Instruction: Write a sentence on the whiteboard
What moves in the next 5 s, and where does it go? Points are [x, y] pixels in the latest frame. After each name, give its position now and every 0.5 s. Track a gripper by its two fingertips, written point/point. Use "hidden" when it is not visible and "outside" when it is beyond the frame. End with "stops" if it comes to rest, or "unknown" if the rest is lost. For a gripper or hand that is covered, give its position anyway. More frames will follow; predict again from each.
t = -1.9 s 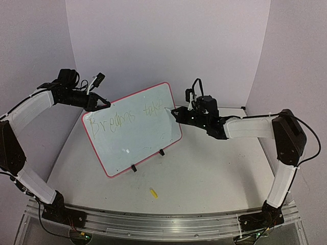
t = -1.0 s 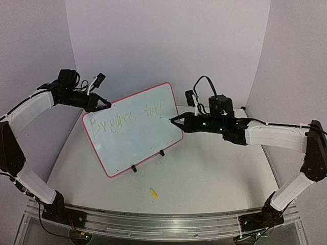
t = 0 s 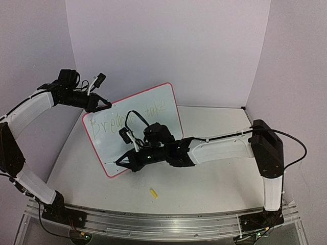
white marker pen: [118, 162] [117, 153] [118, 150] [121, 156] [124, 162] [121, 159] [119, 157] [117, 156] [118, 156] [121, 157] [123, 156]
right gripper: [116, 161]/[116, 164] [116, 152]/[116, 154] [117, 149]/[117, 151] [120, 155]/[120, 157] [122, 161]/[123, 163] [119, 158]/[119, 160] [117, 156]/[117, 158] [116, 155]/[116, 157] [116, 155]/[116, 158] [120, 156]/[120, 159] [122, 155]/[122, 157]

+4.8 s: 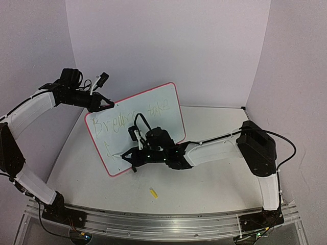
white marker pen: [123, 156] [123, 156] [127, 147] [121, 136] [122, 143] [124, 150] [128, 154] [128, 149] [127, 148] [130, 154] [131, 154]
right gripper: [122, 155]/[122, 158] [122, 154]/[122, 157] [126, 146]/[126, 149] [120, 135]/[120, 138] [121, 141]/[121, 144] [123, 148]/[123, 151] [127, 153]/[127, 156] [127, 148]/[127, 151] [126, 147]/[126, 150] [129, 152]/[129, 155] [130, 153]/[130, 155]

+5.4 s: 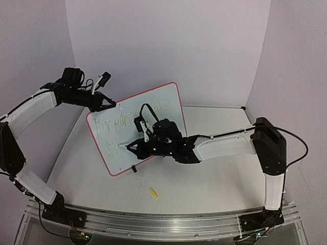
white marker pen: [128, 146] [127, 146] [126, 146] [133, 147] [135, 145] [136, 144] [134, 144] [135, 148] [136, 149] [136, 148] [135, 146]
right gripper: [127, 145]/[127, 148] [125, 145]/[125, 148] [125, 145]/[125, 148] [132, 145]/[132, 148] [134, 144]/[134, 147] [135, 143]/[135, 145] [132, 142]/[132, 145] [134, 146]/[134, 149] [135, 147]/[135, 150] [135, 147]/[135, 149] [134, 145]/[134, 147]

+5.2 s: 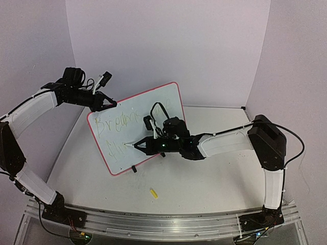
white marker pen: [135, 145] [140, 154] [136, 156] [138, 152] [142, 145] [145, 139] [142, 140] [139, 139] [143, 148] stops
right gripper: [134, 144]/[134, 146] [139, 152]/[139, 155] [135, 155]/[135, 157] [137, 150]/[137, 153] [141, 143]/[141, 146] [143, 138]/[143, 140] [140, 138]/[140, 141] [137, 137]/[137, 140] [141, 147]/[141, 150] stops

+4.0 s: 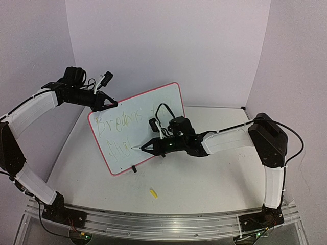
white marker pen: [143, 148] [143, 148] [144, 148] [145, 148] [146, 146] [147, 141] [146, 143] [146, 143] [150, 142] [148, 141] [147, 139]
right gripper: [141, 147]/[141, 150] [142, 147]/[142, 149] [143, 147]/[143, 149] [144, 146]/[144, 149] [145, 145]/[145, 148] [145, 140]/[145, 142] [144, 141]/[144, 144] [145, 141]/[145, 144] [149, 141]/[149, 144] [147, 139]/[147, 142] [146, 138]/[146, 140]

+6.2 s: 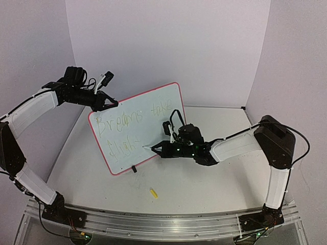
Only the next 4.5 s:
white marker pen: [152, 149] [155, 144] [157, 140] [159, 138] [159, 137] [162, 137] [163, 139] [162, 137] [162, 134] [163, 133]
right gripper: [151, 147]/[151, 150] [154, 143]/[154, 146] [156, 139]/[156, 142] [157, 137]/[157, 139] [158, 136]/[158, 138] [160, 136]/[160, 138] [162, 138]/[162, 141] [161, 136]/[161, 138] [160, 133]/[160, 135] [161, 132]/[161, 134]

